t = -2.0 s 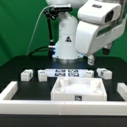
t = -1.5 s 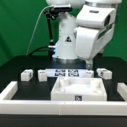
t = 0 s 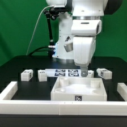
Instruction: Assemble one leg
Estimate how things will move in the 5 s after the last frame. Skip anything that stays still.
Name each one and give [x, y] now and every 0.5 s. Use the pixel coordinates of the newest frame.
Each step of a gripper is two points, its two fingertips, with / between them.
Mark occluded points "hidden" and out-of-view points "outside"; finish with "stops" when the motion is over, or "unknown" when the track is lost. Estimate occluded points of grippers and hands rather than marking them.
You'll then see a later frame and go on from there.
white square tabletop: [79, 90] [79, 90] [79, 90] [79, 90] [79, 90] [81, 90] [87, 91] [93, 92] [98, 93] stops
gripper: [84, 76]/[87, 69] [80, 79]/[83, 73] [80, 81]/[83, 75] [79, 85]/[79, 79] [79, 86]/[79, 81] [79, 84]/[79, 83] [79, 84]/[79, 83] [86, 86]/[85, 85] [93, 87]/[93, 87] [93, 87]/[93, 87] [94, 90]/[92, 84]

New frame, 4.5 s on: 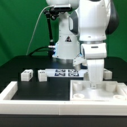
gripper: [93, 87]/[93, 87] [94, 90]/[92, 84] [94, 91]/[92, 84] [97, 75]/[98, 70] [96, 74]/[100, 69] [94, 73]/[106, 70] [98, 72]/[113, 70] [98, 72]/[113, 69] [101, 71]/[115, 69] [99, 72]/[113, 69] [100, 74]/[112, 72]

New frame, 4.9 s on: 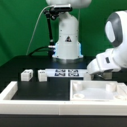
white table leg with tags: [105, 74] [106, 70] [107, 66] [108, 64] [110, 64] [113, 63] [110, 63] [111, 67] [119, 74] [120, 77] [119, 78]
gripper: [99, 74]/[113, 72] [103, 73]/[109, 72] [103, 73]/[109, 72] [106, 62]/[113, 60] [108, 65]/[115, 64] [110, 61]/[117, 60] [106, 62]/[113, 61] [104, 61]/[112, 60] [115, 72]/[123, 71] [113, 74]/[121, 73] [114, 74]/[123, 73]

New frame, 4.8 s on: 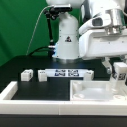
white table leg with tags: [118, 77] [119, 80] [120, 83] [120, 86] stops
gripper: [113, 73]/[122, 72] [118, 78]/[126, 77] [117, 82]/[125, 80] [113, 81]/[124, 80] [109, 82]/outside [109, 76]/outside [111, 80]/outside [111, 81]/outside [110, 81]/outside [115, 80]/[125, 78] [114, 79]/[125, 79]

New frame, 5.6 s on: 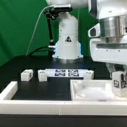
gripper: [116, 78]/[123, 80] [114, 77]/outside [113, 78]/outside [113, 80]/outside [115, 81]/outside [116, 80]/[126, 79] [115, 79]/[126, 81] [118, 79]/[125, 81] [117, 78]/[126, 82] [113, 78]/outside [112, 80]/outside

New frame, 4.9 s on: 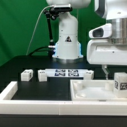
gripper: [112, 79]/outside [112, 81]/outside [117, 81]/[126, 80] [115, 80]/[126, 80] [116, 80]/[125, 81] [118, 80]/[124, 82] [116, 79]/outside [114, 77]/outside [110, 80]/outside [109, 81]/outside [114, 81]/[124, 81]

